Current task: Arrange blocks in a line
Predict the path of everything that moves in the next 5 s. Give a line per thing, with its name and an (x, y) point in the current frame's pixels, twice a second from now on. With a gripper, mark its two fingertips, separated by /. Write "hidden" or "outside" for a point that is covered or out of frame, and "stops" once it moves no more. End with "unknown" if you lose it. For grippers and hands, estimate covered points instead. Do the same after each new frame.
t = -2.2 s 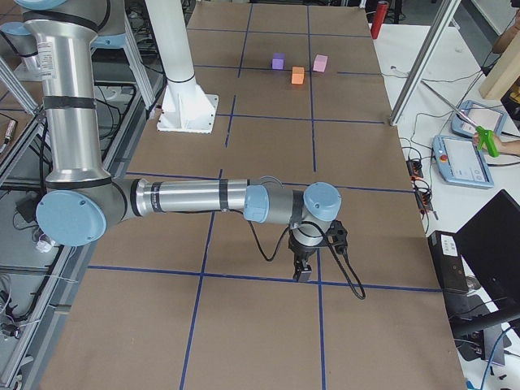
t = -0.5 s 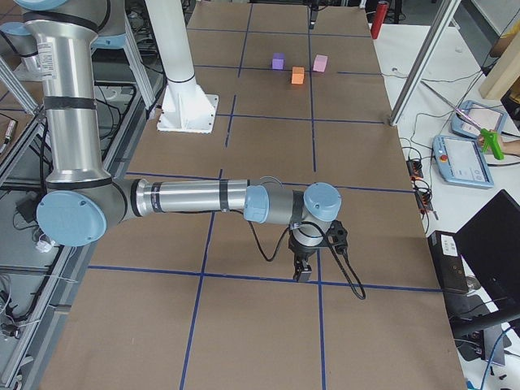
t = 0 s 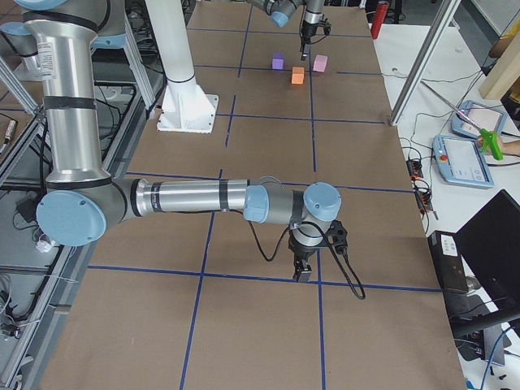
orange block: (297, 76) (297, 76) (297, 76) (297, 76) (297, 76) (298, 75) (303, 65) (301, 46) (299, 30) (300, 39) (300, 49)
robot's left gripper: (298, 57)/(299, 65) (297, 66)/(299, 74) (294, 71)/(296, 79) (293, 73)/(294, 82) (294, 75)/(295, 83) (294, 77)/(295, 84) (298, 65)/(299, 70) (299, 38)/(299, 44) (294, 32)/(293, 37) (293, 39)/(293, 43) (298, 52)/(297, 56)

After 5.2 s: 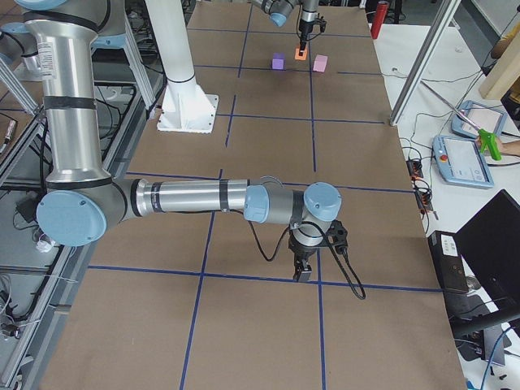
robot's left gripper: (297, 55)/(297, 60) (297, 60)/(296, 65) (296, 63)/(296, 68) (296, 63)/(295, 69) (296, 61)/(295, 68) (300, 52)/(299, 59) (306, 23)/(305, 31) outside/(298, 4) outside/(284, 2) stops

